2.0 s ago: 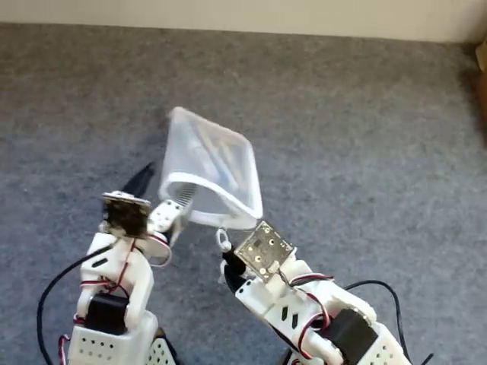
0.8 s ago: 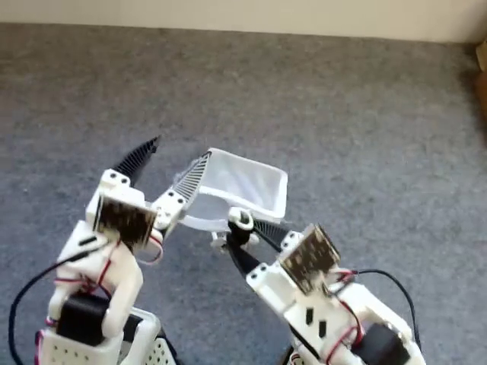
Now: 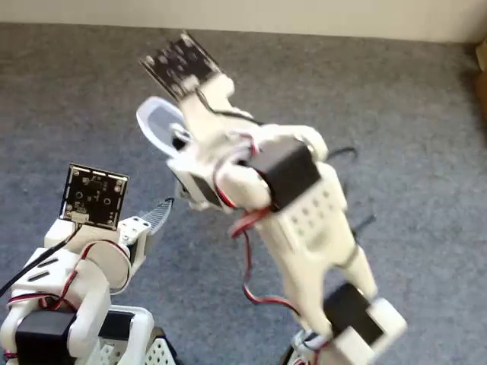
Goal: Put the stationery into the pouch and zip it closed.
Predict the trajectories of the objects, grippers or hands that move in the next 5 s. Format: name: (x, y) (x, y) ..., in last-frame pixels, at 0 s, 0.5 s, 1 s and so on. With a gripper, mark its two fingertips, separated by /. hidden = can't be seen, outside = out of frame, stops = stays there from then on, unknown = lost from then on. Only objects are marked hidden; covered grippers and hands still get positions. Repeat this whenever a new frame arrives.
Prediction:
white mesh zipper pouch: (190, 151) (200, 143) (207, 138) (212, 133) (191, 154) (169, 171) (168, 176) (187, 187) (168, 196) (170, 206) (144, 209)
white cord zipper pull: (187, 169) (180, 155) (171, 142) (163, 130) (159, 147) (146, 164) (137, 168) (142, 168) (132, 164) (120, 188) (113, 213)
left gripper: (114, 190)/(173, 198) (133, 203)/(203, 208) (139, 200)/(206, 205) (147, 196)/(209, 201) (147, 192)/(204, 197) (140, 193)/(196, 199) (120, 188)/(174, 193) (97, 177)/(150, 182) (86, 158)/(133, 171) (71, 193)/(135, 200) (83, 214)/(155, 223)
right gripper: (173, 144)/(188, 135) (165, 125)/(182, 118) (165, 112)/(184, 105) (164, 100)/(186, 95) (156, 116)/(177, 108) (142, 131)/(162, 122) (139, 141)/(158, 132) (154, 161)/(172, 151) (143, 186)/(157, 174) (133, 199)/(150, 186) (114, 188)/(132, 174)

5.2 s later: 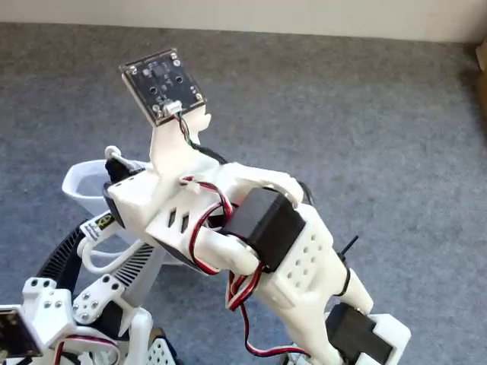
white mesh zipper pouch: (135, 210) (156, 192) (176, 174) (189, 162) (170, 176) (158, 186) (160, 193) (166, 200) (164, 204) (152, 204) (146, 203)
white cord zipper pull: (111, 221) (119, 186) (126, 150) (129, 131) (113, 178) (105, 201) (101, 205) (98, 207) (98, 207) (101, 203) (107, 199)
left gripper: (87, 221)/(161, 230) (92, 209)/(166, 215) (97, 198)/(170, 199) (102, 191)/(172, 188) (104, 197)/(167, 195) (104, 209)/(163, 210) (100, 213)/(159, 215) (97, 215)/(155, 217) (95, 215)/(146, 217) (98, 213)/(130, 213) (104, 211)/(121, 211)
right gripper: (107, 184)/(126, 170) (121, 152)/(139, 139) (134, 119)/(152, 108) (140, 102)/(159, 92) (120, 144)/(139, 134) (112, 165)/(132, 153) (110, 168)/(129, 156) (108, 168)/(127, 157) (109, 165)/(128, 156) (114, 159)/(131, 152) (125, 153)/(139, 148)

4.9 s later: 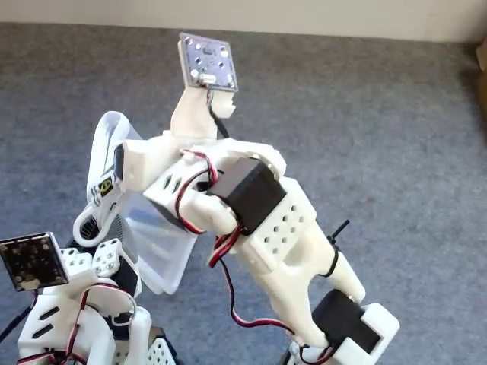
white mesh zipper pouch: (143, 204) (156, 201) (170, 198) (180, 196) (183, 195) (183, 195) (183, 195) (182, 194) (182, 193) (184, 191) (190, 186)
white cord zipper pull: (104, 199) (120, 200) (136, 200) (148, 201) (151, 198) (151, 198) (148, 195) (142, 193) (141, 184) (152, 167) (171, 157)
left gripper: (100, 211)/(118, 211) (118, 210)/(135, 211) (136, 210)/(152, 212) (151, 209)/(165, 213) (152, 207)/(167, 211) (152, 207)/(167, 211) (152, 207)/(167, 211) (152, 207)/(167, 211) (154, 205)/(168, 209) (158, 202)/(172, 206) (160, 203)/(182, 209)
right gripper: (118, 154)/(133, 149) (151, 150)/(164, 145) (184, 147)/(196, 141) (218, 154)/(227, 149) (214, 213)/(220, 204) (177, 196)/(185, 185) (170, 182)/(182, 170) (165, 171)/(180, 158) (174, 157)/(187, 146) (193, 132)/(203, 127) (215, 115)/(223, 111)

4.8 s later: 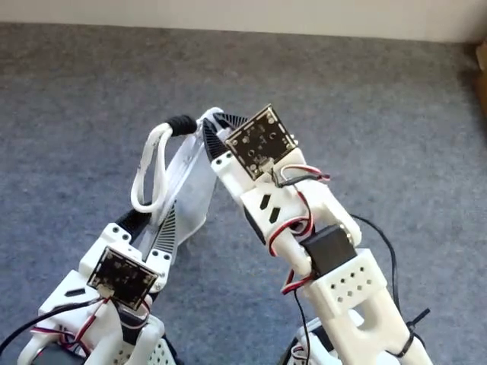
white mesh zipper pouch: (185, 189) (198, 182) (195, 181) (182, 205) (178, 212) (179, 212) (180, 211) stops
white cord zipper pull: (161, 158) (186, 154) (158, 158) (134, 173) (128, 177) (135, 180) (143, 182) (152, 184) (148, 188) (141, 194) (144, 197)
left gripper: (160, 201)/(174, 205) (160, 205)/(195, 214) (119, 198)/(181, 208) (95, 200)/(168, 198) (95, 226)/(174, 245) (110, 231)/(173, 249) (128, 229)/(169, 239) (145, 227)/(165, 229) (148, 226)/(164, 227) stops
right gripper: (204, 119)/(214, 113) (231, 109)/(237, 108) (224, 126)/(231, 123) (203, 159)/(209, 156) (199, 166)/(205, 163) (199, 168)/(206, 164) (200, 171)/(207, 165) (200, 174)/(208, 167) (180, 180)/(194, 164) (154, 185)/(177, 159) (154, 185)/(182, 156)

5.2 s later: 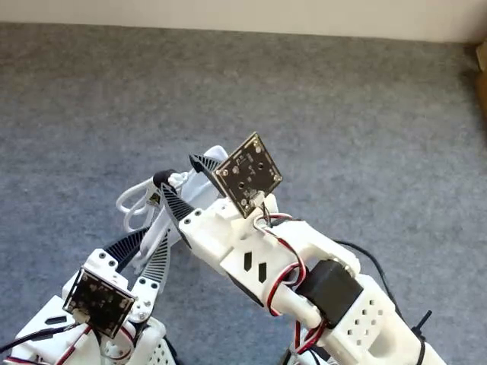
white cord zipper pull: (148, 197) (154, 191) (156, 189) (149, 178) (151, 182) stops
right gripper: (161, 183)/(189, 155) (176, 170)/(186, 162) (187, 163)/(193, 160) (223, 189)/(228, 184) (224, 183)/(230, 180) (161, 173)/(171, 167) (156, 195)/(183, 165) (168, 183)/(186, 163) (180, 170)/(190, 161) (189, 161)/(196, 157) (181, 161)/(188, 158)

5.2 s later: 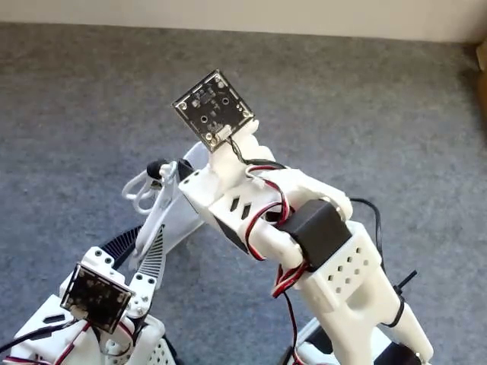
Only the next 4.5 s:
white mesh zipper pouch: (180, 204) (190, 199) (166, 173) (177, 209) (177, 209) (176, 212) (178, 208) (179, 201) (178, 198) (177, 194)
white cord zipper pull: (149, 184) (167, 173) (136, 149) (183, 173) (181, 174) (177, 181) (192, 150) (207, 118) (213, 105) (219, 93)
left gripper: (146, 224)/(164, 224) (167, 212)/(177, 219) (152, 187)/(162, 200) (188, 220)/(194, 230) (188, 220)/(194, 230) (190, 221)/(195, 231) (187, 219)/(193, 228) (181, 214)/(189, 223) (175, 210)/(185, 217) (169, 205)/(180, 212)
right gripper: (178, 160)/(185, 158) (236, 173)/(242, 171) (264, 186)/(269, 183) (246, 176)/(253, 173) (201, 177)/(221, 164) (192, 181)/(212, 167) (207, 174)/(229, 161) (219, 157)/(243, 145) (222, 142)/(245, 133) (225, 126)/(247, 120)

